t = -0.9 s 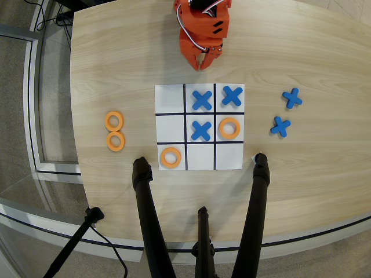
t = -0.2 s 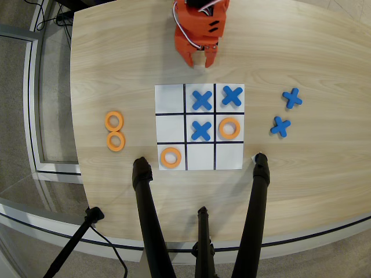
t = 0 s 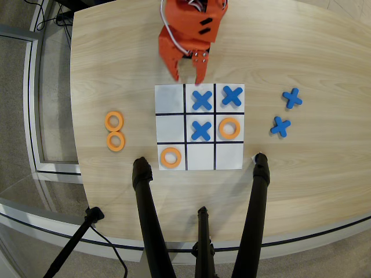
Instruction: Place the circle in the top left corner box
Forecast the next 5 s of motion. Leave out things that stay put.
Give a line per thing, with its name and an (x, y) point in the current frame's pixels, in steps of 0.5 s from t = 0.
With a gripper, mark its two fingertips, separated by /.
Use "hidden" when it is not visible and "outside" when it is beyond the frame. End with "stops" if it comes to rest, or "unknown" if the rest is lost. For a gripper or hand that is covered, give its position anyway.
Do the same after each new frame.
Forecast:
orange ring: (114, 121) (114, 121) (114, 121) (114, 122) (114, 122) (115, 121) hidden hidden hidden (197, 116) (232, 137)
gripper: (180, 81)/(195, 84) (129, 131)/(150, 140) (117, 125)/(135, 134) (112, 123)/(129, 131) (112, 121)/(129, 129) (116, 118)/(132, 125) (114, 103)/(130, 111) (132, 66)/(138, 70) (135, 83)/(137, 84) (206, 118)/(209, 118) (239, 138)/(242, 138)

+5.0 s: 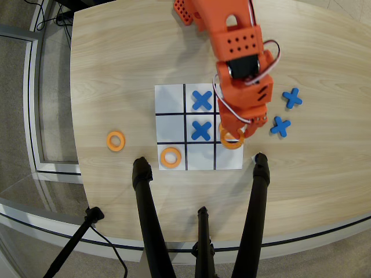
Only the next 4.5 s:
orange ring: (232, 137) (230, 152) (231, 156) stops
gripper: (239, 138)/(242, 138) (237, 153)/(240, 153) (238, 157)/(240, 157) (236, 156)/(239, 156) (236, 156)/(241, 156) (229, 147)/(234, 147) (203, 87)/(208, 87) (198, 68)/(198, 68) (147, 35)/(147, 35) (144, 11)/(144, 11)

